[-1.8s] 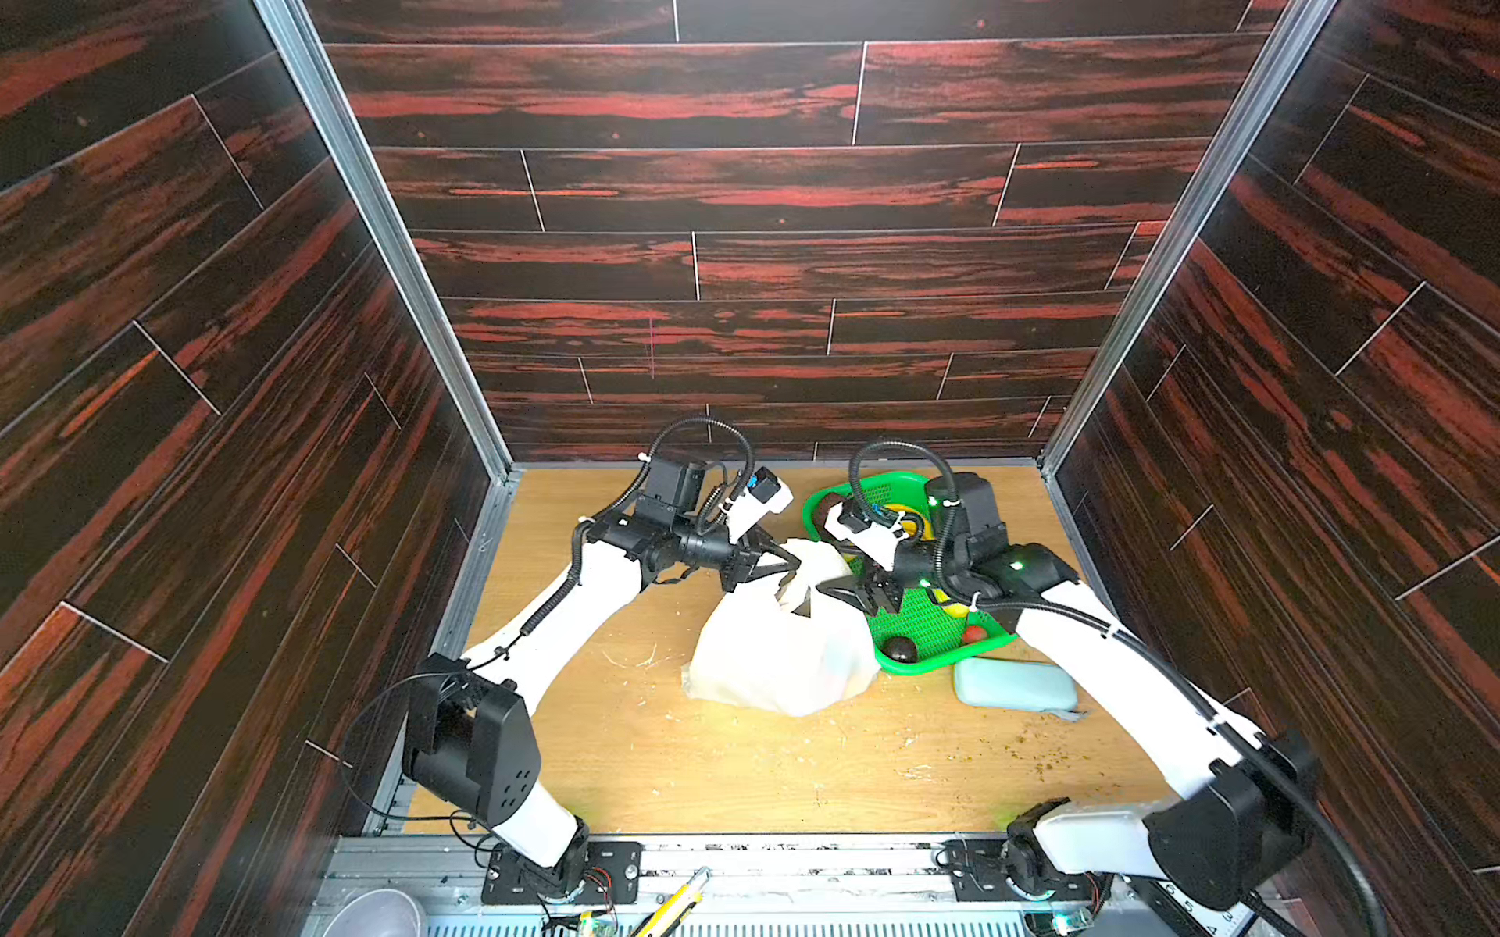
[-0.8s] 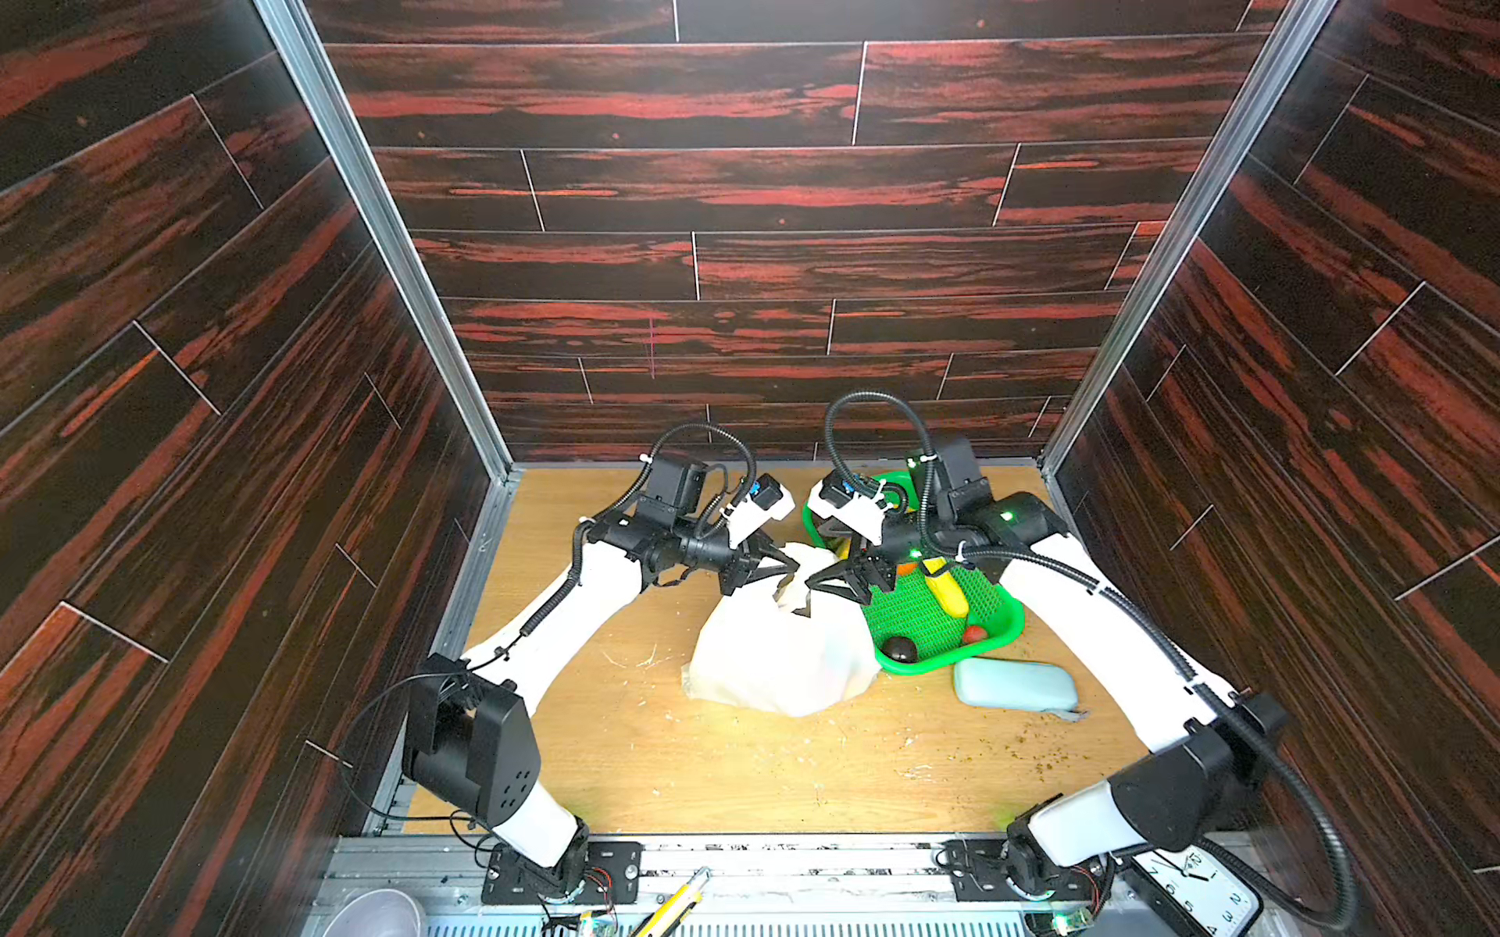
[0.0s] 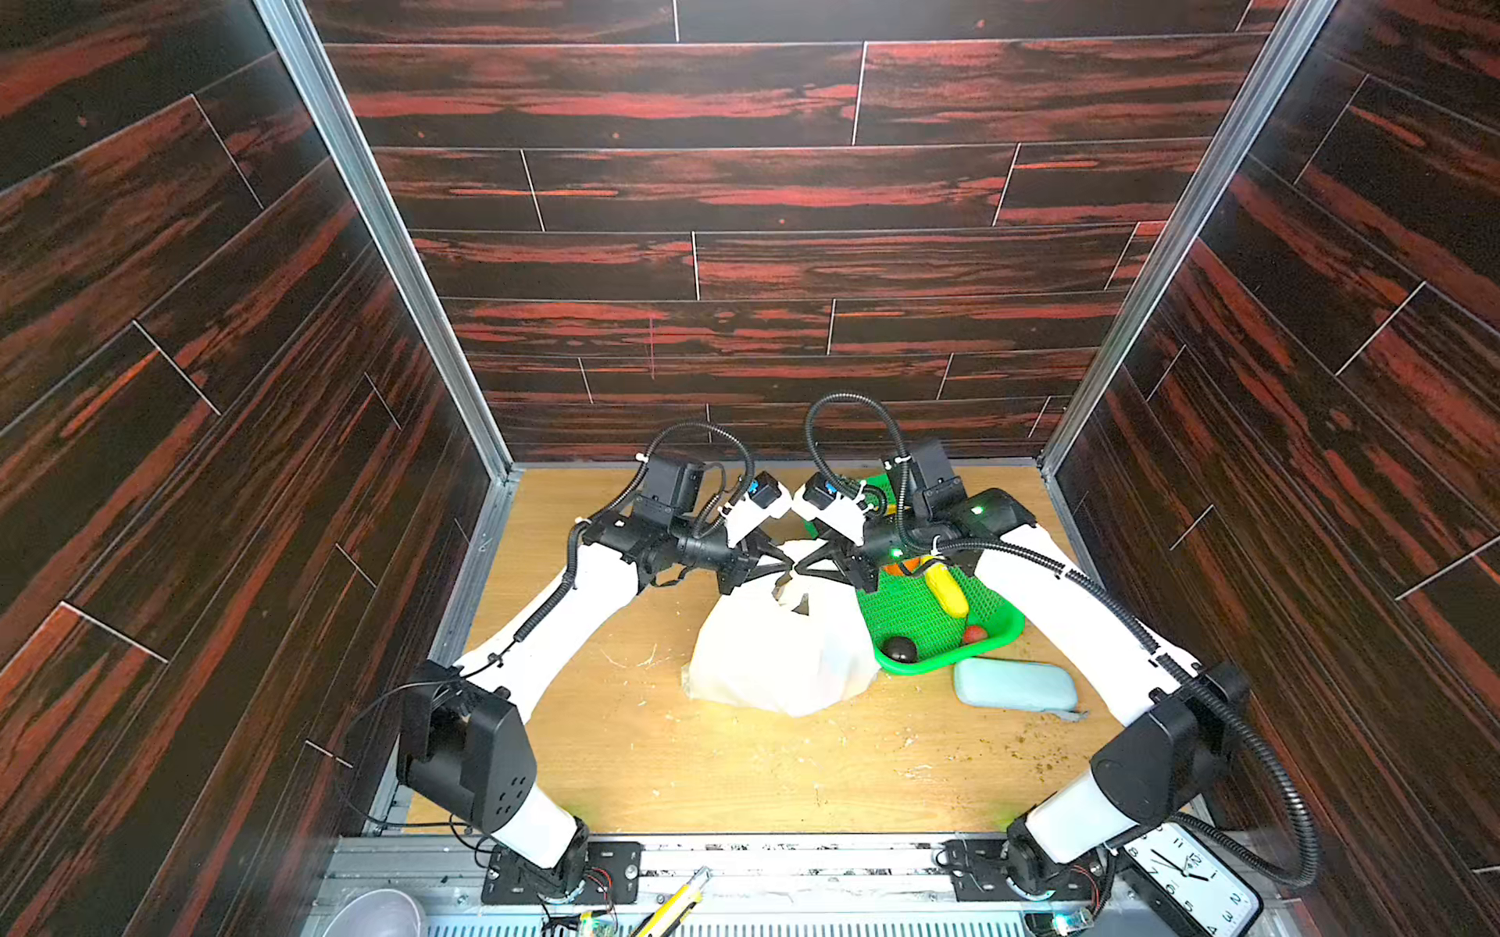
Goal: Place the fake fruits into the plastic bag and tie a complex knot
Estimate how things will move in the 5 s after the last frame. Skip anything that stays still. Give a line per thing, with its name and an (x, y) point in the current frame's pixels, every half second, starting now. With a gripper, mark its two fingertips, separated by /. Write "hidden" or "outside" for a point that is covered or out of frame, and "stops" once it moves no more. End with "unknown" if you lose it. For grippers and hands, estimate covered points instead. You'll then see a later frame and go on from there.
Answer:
robot's left gripper: (797, 564)/(798, 565) (769, 538)/(777, 556) (709, 520)/(728, 534) (734, 525)/(750, 543) (769, 557)/(776, 582) (783, 553)/(788, 579) (789, 554)/(793, 578) (790, 565)/(791, 566) stops
robot's right gripper: (797, 570)/(799, 561) (798, 568)/(798, 567) (788, 563)/(788, 562) (786, 556)/(786, 555) (787, 554)/(787, 553) (791, 559)/(791, 558) (791, 557)/(792, 556) (792, 558)/(793, 557) (802, 568)/(821, 532) (854, 609)/(864, 584) (843, 605)/(850, 589)

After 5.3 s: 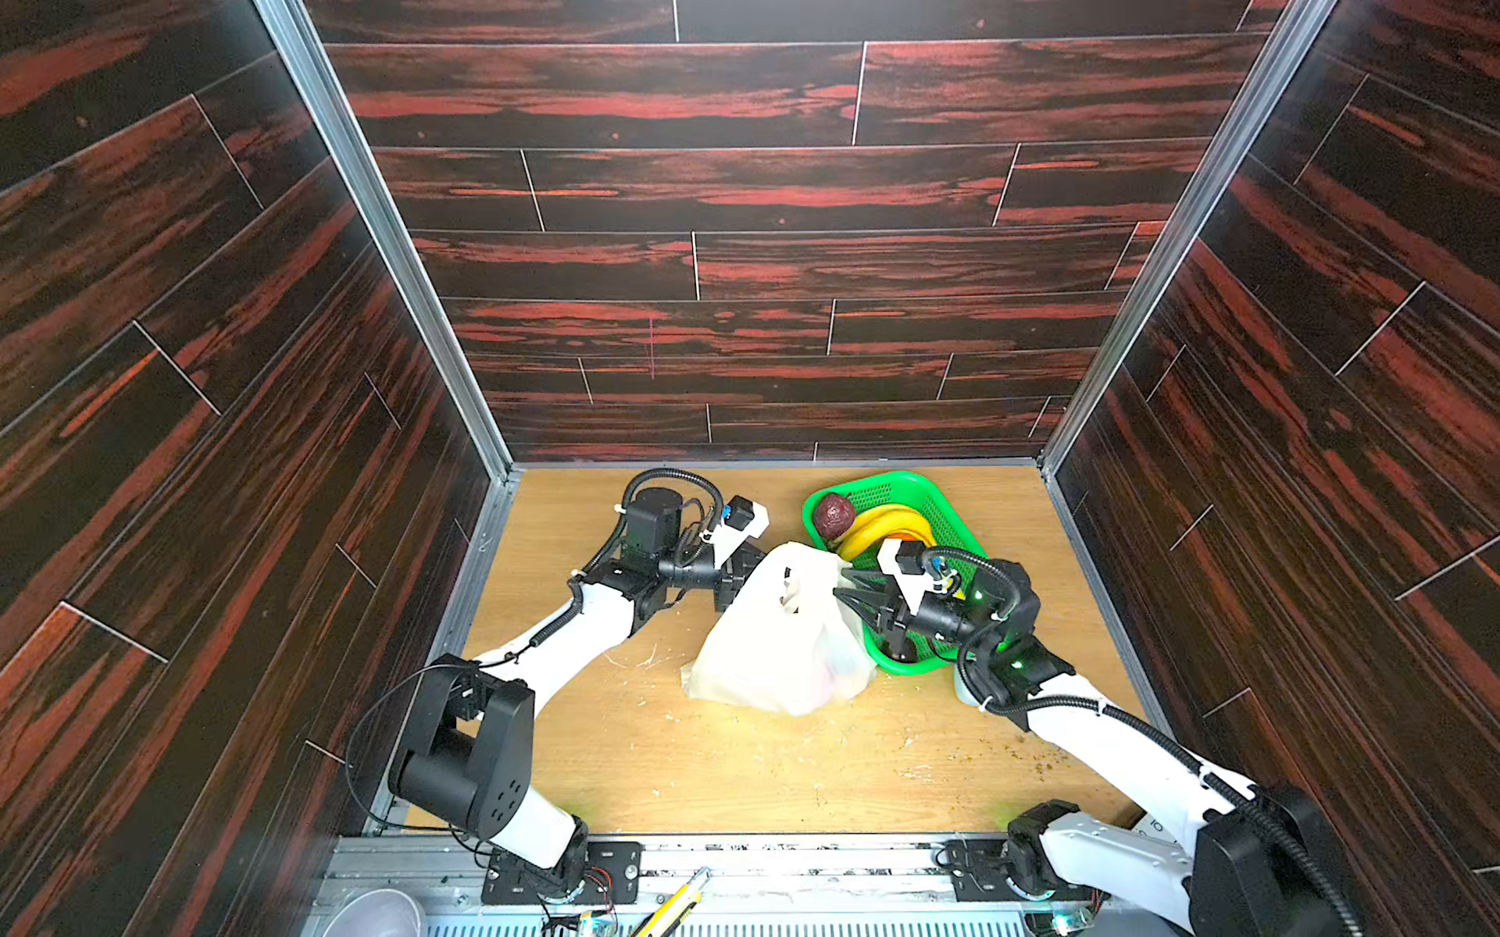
robot's left gripper: (790, 571)/(790, 572) (790, 571)/(790, 572) (790, 571)/(790, 572) (786, 567)/(786, 568) (770, 565)/(770, 566) (738, 569)/(739, 569) stops

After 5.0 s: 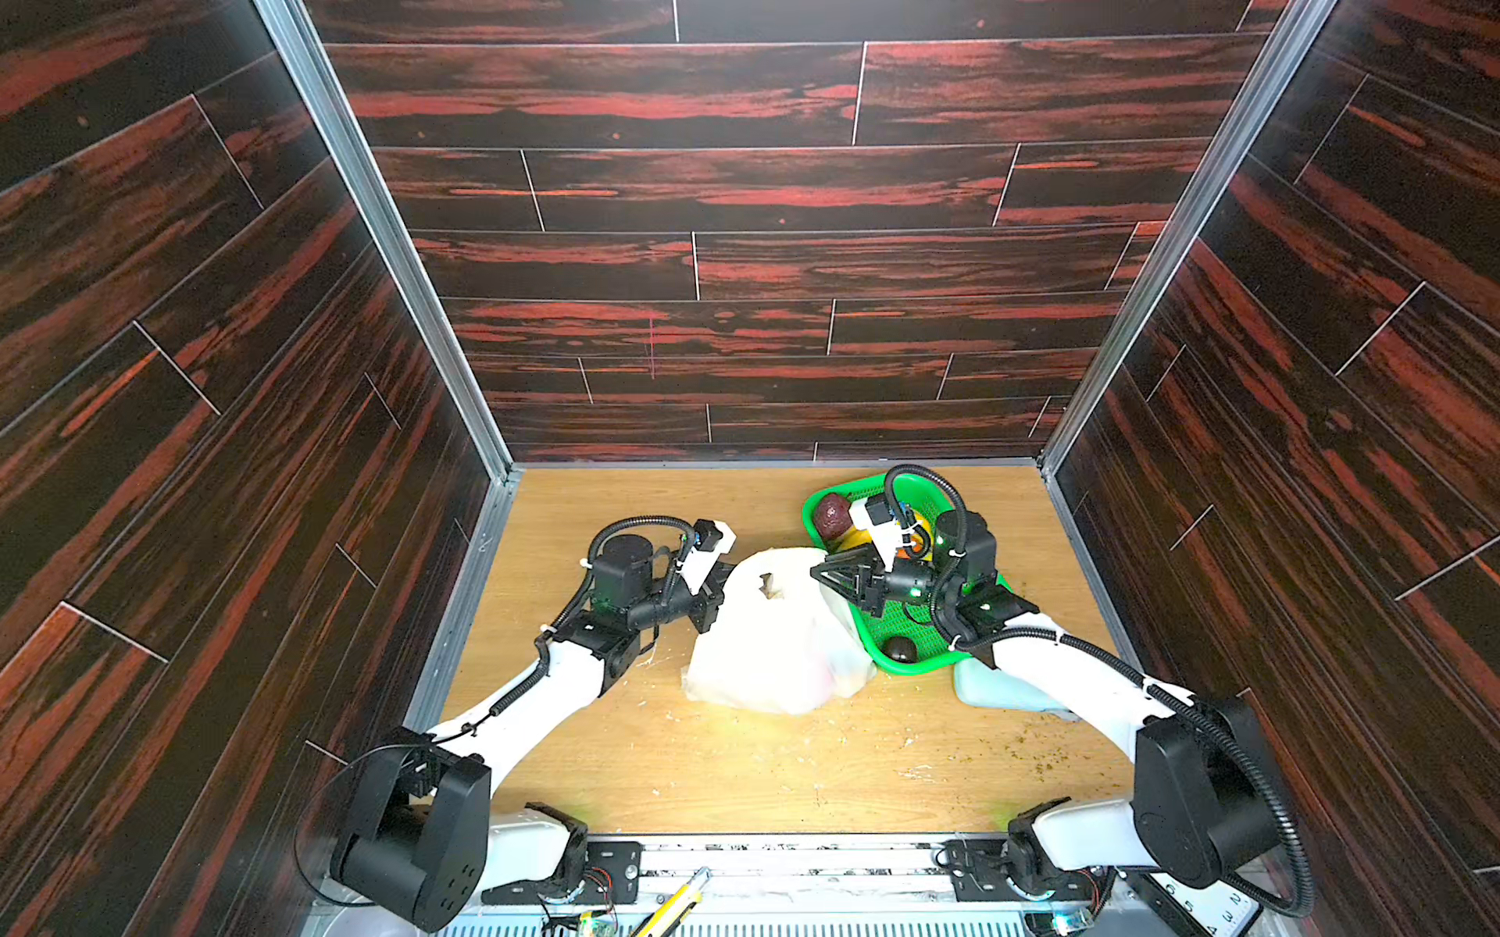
robot's left gripper: (749, 572)/(749, 572) (741, 566)/(742, 567) (733, 571)/(733, 571) (712, 580)/(713, 580) (694, 598)/(695, 598) (691, 602)/(692, 602) (678, 583)/(698, 592) (579, 565)/(617, 561) (531, 581)/(569, 568) (521, 587)/(557, 574) (524, 602)/(558, 589)
robot's right gripper: (811, 571)/(814, 565) (824, 570)/(824, 569) (836, 578)/(836, 578) (858, 594)/(859, 593) (890, 613)/(891, 613) (892, 616)/(892, 616) (881, 602)/(903, 596) (952, 574)/(1009, 574) (973, 600)/(1032, 609) (969, 581)/(1023, 584) (966, 579)/(1020, 581)

